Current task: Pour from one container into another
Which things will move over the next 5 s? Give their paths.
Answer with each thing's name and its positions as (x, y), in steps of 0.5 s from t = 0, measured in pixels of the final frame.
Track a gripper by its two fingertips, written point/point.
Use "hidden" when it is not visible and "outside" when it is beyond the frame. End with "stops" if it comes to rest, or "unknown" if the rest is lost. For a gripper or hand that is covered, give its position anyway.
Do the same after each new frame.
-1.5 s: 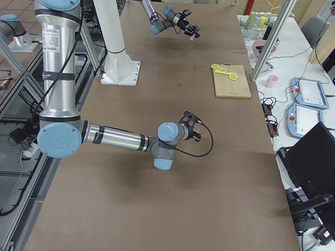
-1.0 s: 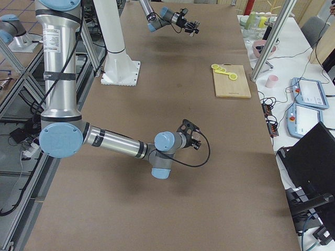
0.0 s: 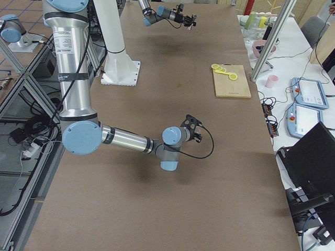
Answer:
metal jigger: (192, 22) (189, 23) (187, 23) (183, 23) (181, 23) (180, 24) (180, 25) (180, 26) (181, 26) (183, 27) (185, 30)
robot's left gripper: (196, 24)/(196, 25) (194, 26)/(194, 27) (191, 26)/(191, 27) (187, 24)/(187, 26) (185, 25)/(185, 26) (185, 26)/(185, 27) (184, 27)/(184, 28) (184, 27)/(184, 28) (185, 27)/(185, 28) (187, 28)/(188, 29) (189, 31)/(190, 32)
robot's right gripper: (193, 131)/(200, 135) (191, 129)/(197, 133) (190, 129)/(196, 133) (190, 128)/(196, 132) (190, 128)/(196, 132) (191, 127)/(197, 131) (190, 125)/(197, 130) (190, 123)/(197, 128) (188, 124)/(195, 129) (185, 122)/(196, 131) (179, 128)/(190, 138)

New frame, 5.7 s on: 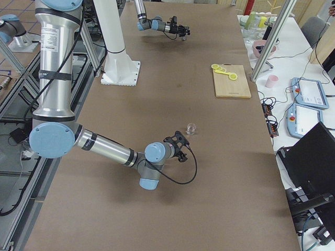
robot's left gripper: (190, 32)/(190, 34) (188, 30)/(189, 36) (188, 29)/(189, 35) (189, 25)/(189, 31) (189, 20)/(188, 26) (190, 23)/(188, 28) (197, 30)/(194, 35) (209, 36)/(206, 43) (211, 28)/(209, 35) (212, 16)/(211, 22) (208, 3)/(205, 8)
robot's right gripper: (176, 143)/(185, 155) (179, 152)/(186, 166) (185, 152)/(189, 167) (186, 151)/(187, 167) (189, 153)/(186, 169) (193, 155)/(190, 171) (190, 167)/(189, 186) (186, 175)/(185, 194) (188, 172)/(186, 190) (190, 167)/(189, 185) (191, 164)/(191, 182)

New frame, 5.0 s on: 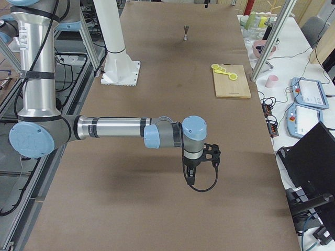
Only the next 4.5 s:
robot's left gripper: (209, 3)/(206, 9) outside/(190, 1) outside outside stops

